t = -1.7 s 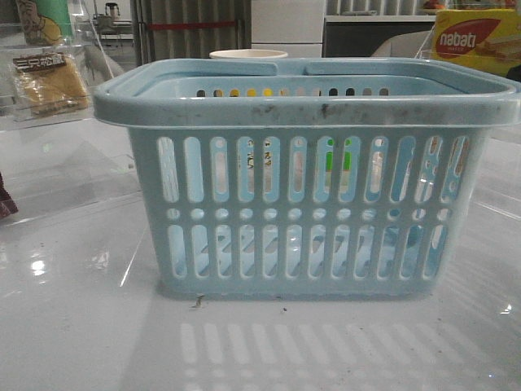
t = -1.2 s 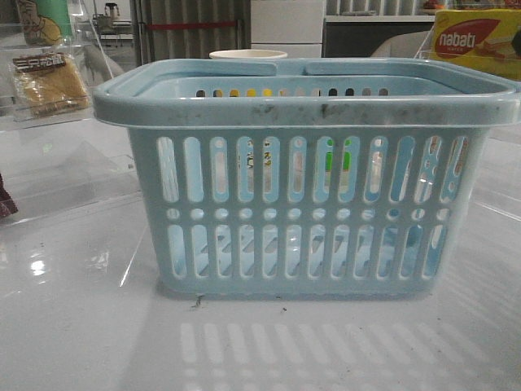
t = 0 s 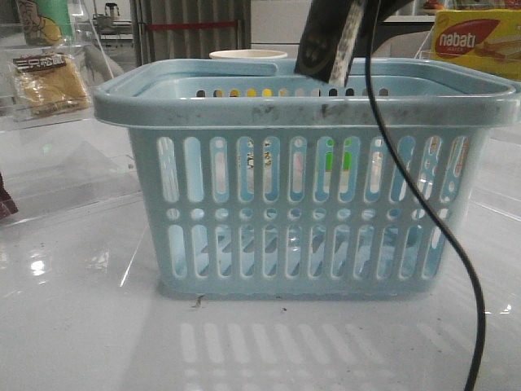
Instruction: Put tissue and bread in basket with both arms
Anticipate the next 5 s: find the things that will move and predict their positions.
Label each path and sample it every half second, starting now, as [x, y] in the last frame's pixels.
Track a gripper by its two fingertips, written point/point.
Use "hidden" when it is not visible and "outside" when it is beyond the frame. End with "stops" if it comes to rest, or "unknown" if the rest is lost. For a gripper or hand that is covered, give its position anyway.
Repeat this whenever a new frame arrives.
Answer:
black and white tissue pack: [331, 38] [330, 148] [342, 243] stops
bread in clear wrapper: [50, 84] [50, 84] [50, 84] [50, 84] [50, 84] [50, 83] [51, 79] [29, 16] hidden [286, 97] [273, 208]
left gripper: outside outside outside outside [32, 54]/[46, 40] [40, 79]/[54, 52] [30, 86]/[56, 55] outside outside [243, 64]/[269, 65] outside
right gripper: [318, 13]/[369, 22] [304, 75]/[357, 80] outside outside outside outside outside outside outside outside outside

